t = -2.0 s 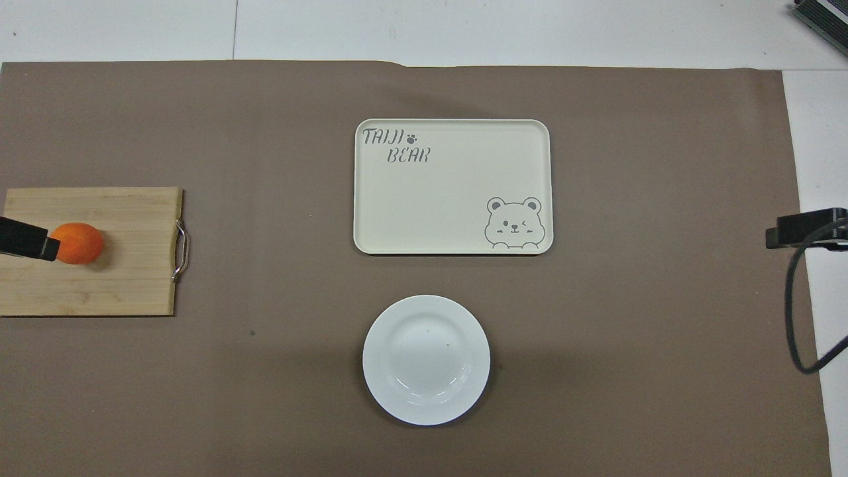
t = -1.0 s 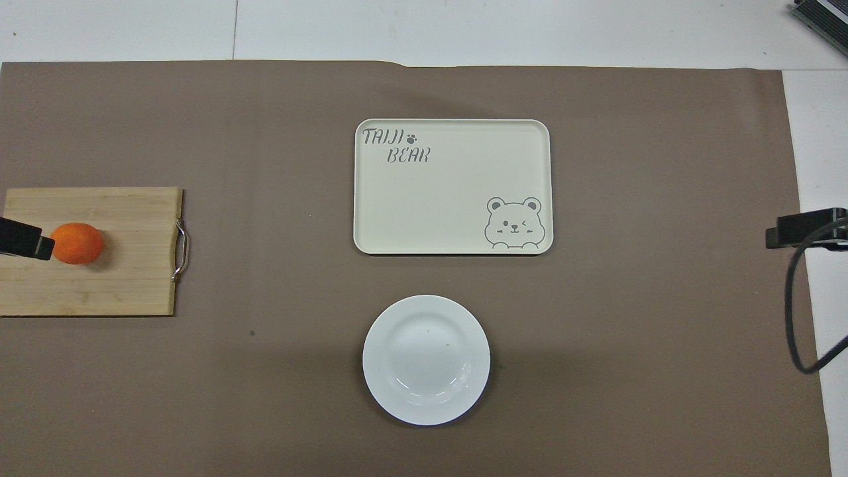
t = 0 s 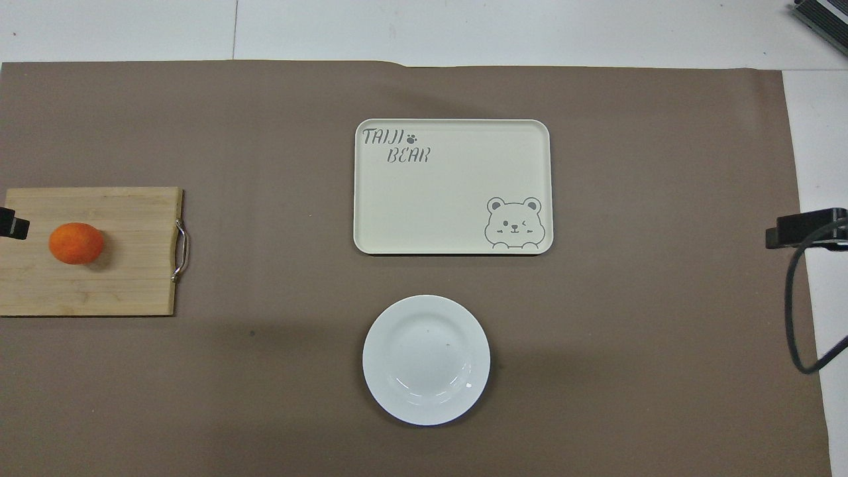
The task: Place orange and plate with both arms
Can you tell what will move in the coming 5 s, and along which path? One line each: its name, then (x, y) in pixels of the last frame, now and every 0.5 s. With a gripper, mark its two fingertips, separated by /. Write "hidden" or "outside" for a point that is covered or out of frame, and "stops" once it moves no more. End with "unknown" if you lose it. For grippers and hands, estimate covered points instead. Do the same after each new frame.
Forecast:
orange: (77, 244) (77, 244) (77, 244) (77, 244) (77, 244) (75, 240) (70, 232) (84, 241) (159, 246) (228, 258) (325, 292)
robot's left gripper: (16, 229)/outside (30, 226)/outside (71, 228)/(16, 217) (85, 233)/(34, 224) (96, 250)/(48, 241) (93, 247)/(54, 239) (87, 235)/(45, 226) (100, 249)/(56, 233) (184, 253)/(138, 242) (247, 261)/(199, 252) (348, 296)/(301, 287)

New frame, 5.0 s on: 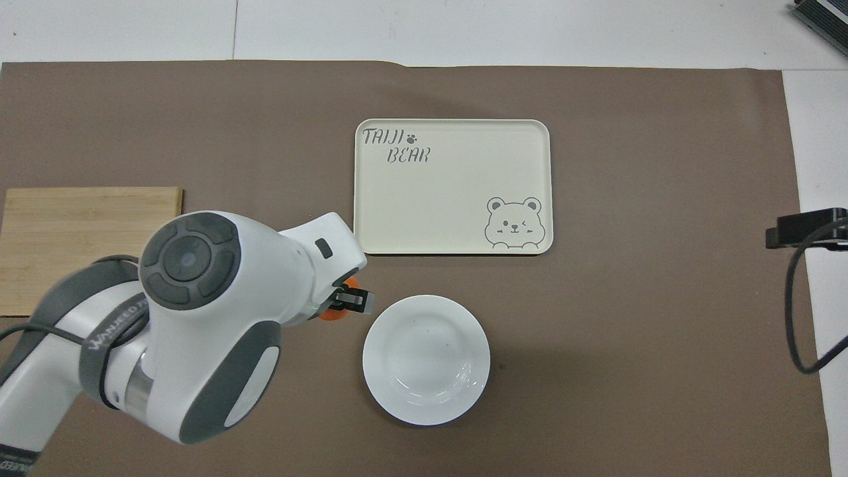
orange: (331, 294) hidden hidden hidden hidden (416, 370) stops
robot's left gripper: (354, 299)/(308, 289) (441, 336)/(398, 325) (447, 359)/(407, 348) (447, 371)/(409, 358) (446, 373)/(408, 360) (442, 350)/(394, 338) (406, 274)/(354, 266) (279, 218)/(218, 205) (120, 210)/(46, 190) (48, 220)/outside (50, 220)/outside
robot's right gripper: outside/(774, 239) outside/(774, 239) outside/(774, 239) outside/(774, 239) outside/(774, 239) (815, 250)/(743, 248) (704, 260)/(652, 261) (634, 279)/(598, 283) (575, 295)/(549, 296) (525, 316)/(501, 317) (492, 333)/(469, 332)

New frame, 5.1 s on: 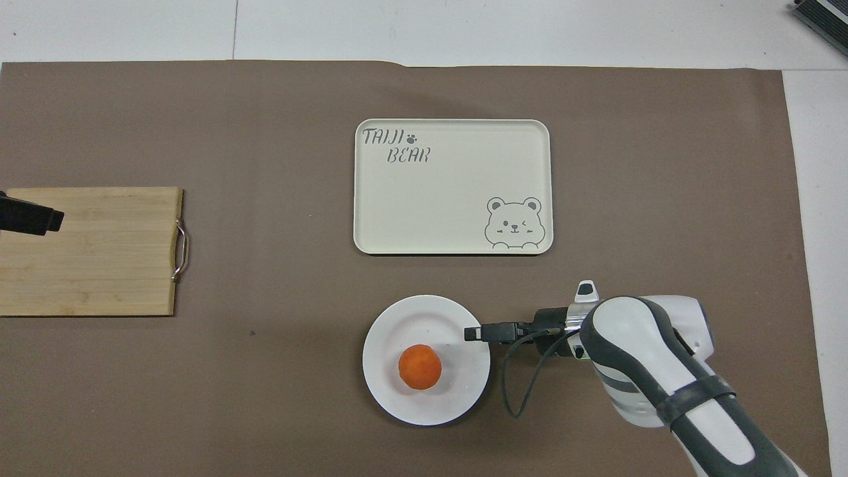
orange: (420, 367) (420, 367) (420, 367) (395, 359) (382, 344) (393, 322) (428, 283) (439, 239) (448, 202) (458, 172) (450, 159)
white plate: (427, 360) (427, 360) (427, 360) (416, 358) (414, 347) (417, 309) (431, 252) (446, 211) (462, 176) (471, 148) (464, 136)
robot's right gripper: (490, 335)/(466, 334) (488, 353)/(464, 350) (475, 359)/(455, 357) (462, 357)/(460, 356) (460, 344)/(459, 344) (462, 308)/(460, 308) (483, 256)/(482, 256) (508, 210)/(507, 209) (516, 181)/(515, 180) (520, 164)/(519, 163) (514, 147)/(514, 145)

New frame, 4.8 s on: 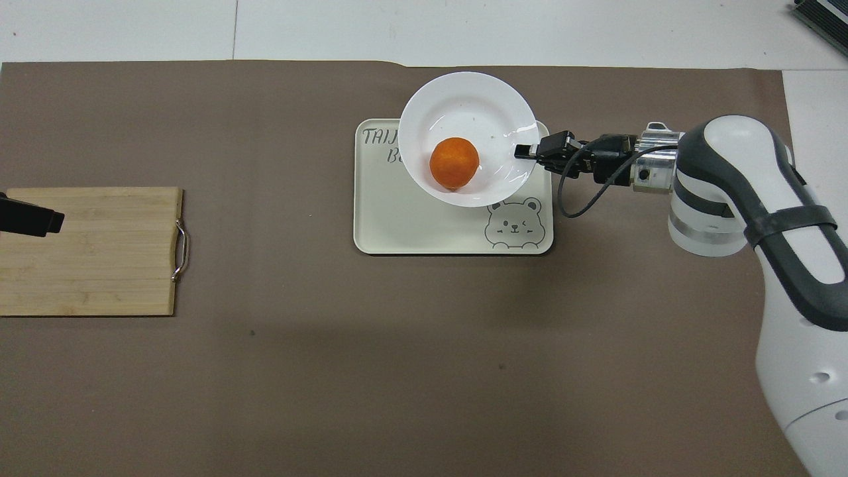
orange: (454, 163) (442, 152) (432, 154) (423, 177) (425, 195) (428, 207) (430, 209) (435, 209) (445, 213) (439, 210) (435, 208)
white plate: (469, 139) (457, 130) (446, 133) (438, 156) (441, 175) (446, 187) stops
robot's right gripper: (516, 152)/(516, 151) (505, 142)/(504, 141) (491, 147)/(490, 146) (482, 167)/(480, 166) (487, 185)/(486, 184) (490, 192)/(489, 191) (492, 193)/(491, 193) (497, 192)/(492, 189) (518, 183)/(496, 176) (547, 169)/(514, 166) (595, 175)/(551, 177)

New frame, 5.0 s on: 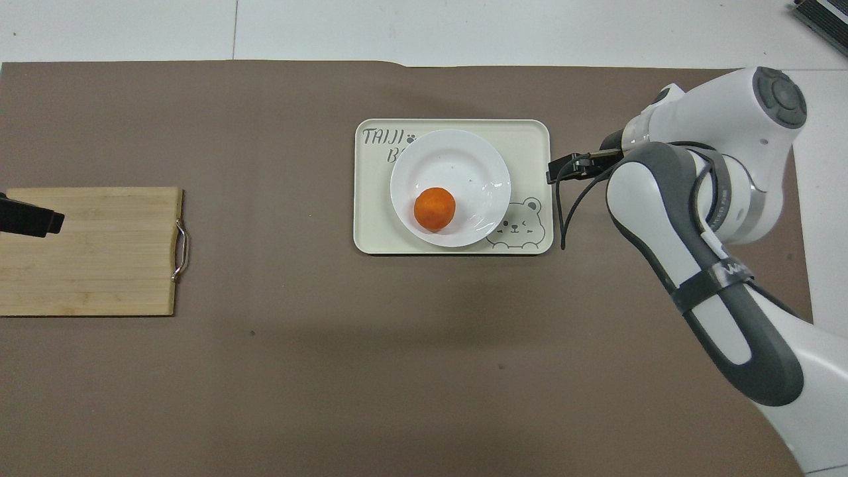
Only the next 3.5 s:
robot's right gripper: (599, 177)/(554, 179) (663, 193)/(610, 197) (753, 203)/(691, 203) (784, 234)/(715, 222) (797, 236)/(724, 224) outside/(778, 249) outside/(775, 258) outside/(777, 257)

